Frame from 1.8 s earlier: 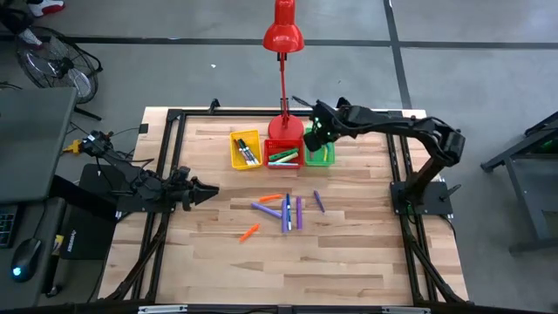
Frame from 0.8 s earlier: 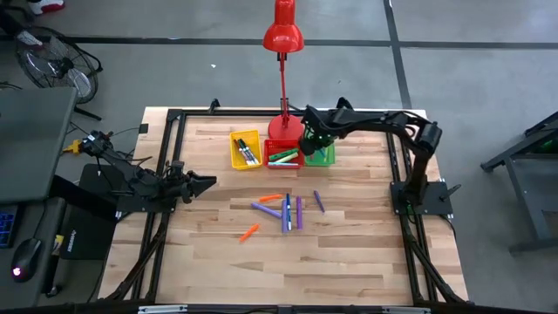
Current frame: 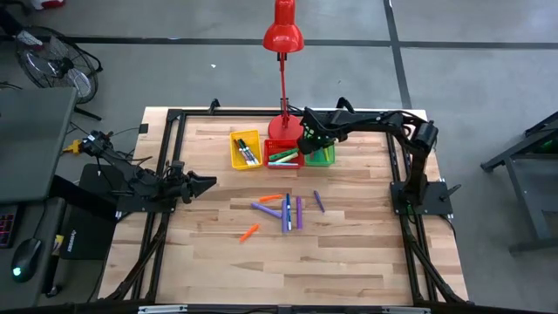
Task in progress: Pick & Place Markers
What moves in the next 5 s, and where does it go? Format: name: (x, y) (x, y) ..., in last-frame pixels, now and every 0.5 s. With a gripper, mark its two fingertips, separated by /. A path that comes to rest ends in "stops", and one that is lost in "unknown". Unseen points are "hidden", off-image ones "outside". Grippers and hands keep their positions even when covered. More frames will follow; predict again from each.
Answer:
robot's left gripper: (216, 179)/(216, 182) (216, 179)/(216, 182) (217, 180)/(216, 183) (217, 182)/(217, 185) (217, 184)/(216, 190) (214, 188)/(212, 194) (213, 196)/(209, 202) stops
robot's right gripper: (314, 146)/(318, 145) (313, 142)/(318, 140) (309, 159)/(313, 157) (319, 188)/(323, 184) (316, 201)/(325, 194) (314, 204)/(323, 198) (318, 208)/(326, 203) (320, 204)/(324, 201) (321, 204)/(322, 203) (320, 202)/(321, 201) (318, 193)/(319, 192)

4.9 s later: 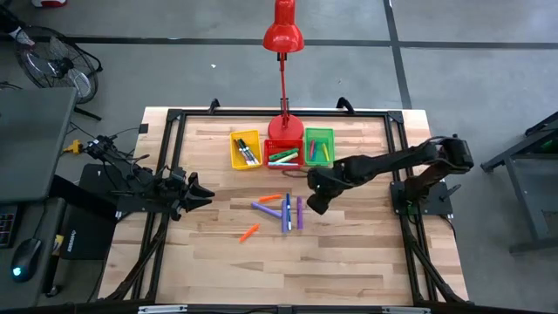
robot's left gripper: (214, 196)/(211, 202) (214, 196)/(211, 202) (214, 195)/(211, 201) (214, 196)/(211, 201) (214, 196)/(211, 202) (214, 196)/(212, 202) (214, 196)/(212, 202) (214, 196)/(212, 201) (215, 193)/(212, 198) (215, 186)/(213, 191) (214, 176)/(213, 180)
robot's right gripper: (319, 196)/(320, 195) (312, 175)/(313, 174) (317, 150)/(318, 150) (315, 147)/(316, 147) (317, 150)/(318, 150) (316, 150)/(318, 150) (315, 151)/(318, 151) (313, 151)/(318, 150) (301, 143)/(305, 140) (289, 160)/(289, 154) (275, 181)/(273, 173)

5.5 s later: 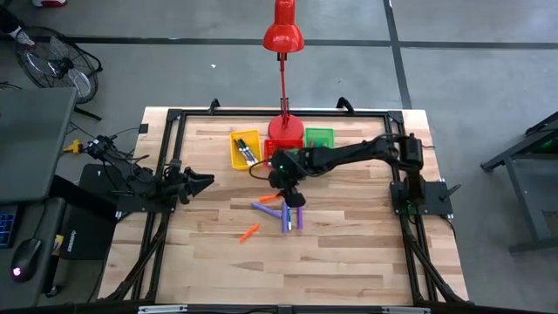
orange crayon: (270, 198) (270, 198) (270, 198) (270, 200) (270, 202) (271, 202) (274, 194) (281, 172) (288, 150) (293, 136) hidden
robot's left gripper: (214, 177)/(213, 180) (214, 178)/(214, 181) (215, 185)/(214, 188) (215, 185)/(214, 189) (215, 187)/(214, 191) (215, 187)/(214, 191) (215, 183)/(214, 187) (216, 179)/(216, 183) (212, 170)/(211, 175) (222, 167)/(223, 172) (239, 151)/(242, 155)
robot's right gripper: (276, 196)/(273, 188) (274, 198)/(272, 190) (274, 198)/(272, 191) (272, 202)/(270, 195) (277, 206)/(274, 200) (275, 206)/(274, 203) (276, 195)/(276, 193) (283, 179)/(283, 178) (290, 153)/(290, 151) (298, 139)/(298, 138) (304, 133)/(305, 132)

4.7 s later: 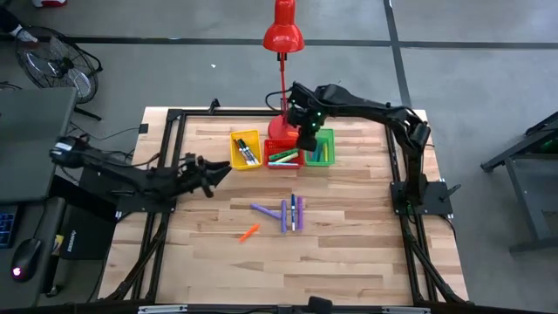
orange crayon: (295, 133) hidden (316, 145) (318, 151) (318, 152) (317, 152) (317, 152) hidden hidden hidden (317, 152)
robot's left gripper: (230, 164)/(231, 168) (238, 144)/(241, 149) (234, 136)/(238, 140) (234, 138)/(239, 143) (234, 139)/(239, 144) (235, 140)/(239, 145) (237, 143)/(241, 148) (242, 152)/(243, 156) (238, 150)/(237, 154) (231, 164)/(227, 170) (223, 172)/(217, 177)
robot's right gripper: (301, 137)/(301, 136) (303, 131)/(304, 130) (314, 140)/(315, 139) (317, 149)/(320, 148) (316, 151)/(320, 149) (315, 149)/(321, 146) (317, 128)/(321, 123) (300, 143)/(301, 137) (296, 165)/(295, 158) (290, 193)/(292, 186) (297, 205)/(303, 201)

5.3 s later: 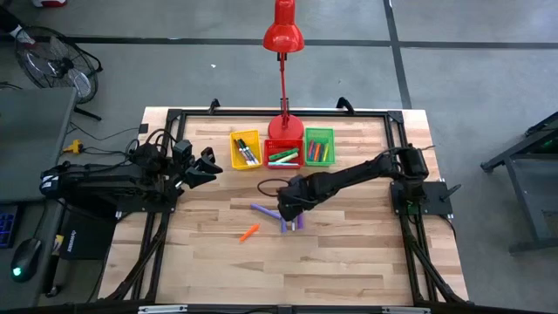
purple marker: (300, 213) (301, 215) (303, 216) (305, 215) (308, 203) (305, 172) (292, 151) (282, 149) stops
robot's left gripper: (222, 171)/(216, 177) (221, 173)/(215, 179) (222, 175)/(216, 181) (222, 174)/(216, 180) (225, 169)/(220, 175) (227, 161)/(223, 166) (227, 155)/(223, 160) stops
robot's right gripper: (297, 207)/(303, 203) (296, 215)/(302, 212) (305, 217)/(311, 213) (307, 216)/(310, 214) (308, 202)/(310, 200) (304, 171)/(305, 169) (288, 151)/(288, 148) (277, 152)/(277, 149) (274, 152)/(274, 149) (278, 153)/(278, 150) (281, 156)/(281, 152)

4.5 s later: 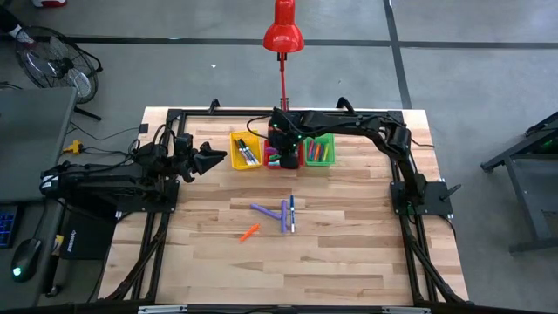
robot's left gripper: (227, 154)/(223, 157) (227, 154)/(223, 157) (227, 154)/(223, 157) (227, 154)/(224, 158) (227, 158)/(223, 162) (227, 162)/(223, 167) (227, 159)/(223, 164) (227, 163)/(223, 170) stops
robot's right gripper: (278, 153)/(278, 150) (281, 156)/(281, 152) (281, 157)/(280, 151) (282, 159)/(282, 150) (280, 155)/(280, 145) (283, 156)/(284, 147) (291, 156)/(293, 147) (296, 177)/(303, 169) (294, 207)/(303, 200) (291, 214)/(301, 209) (291, 217)/(300, 213)

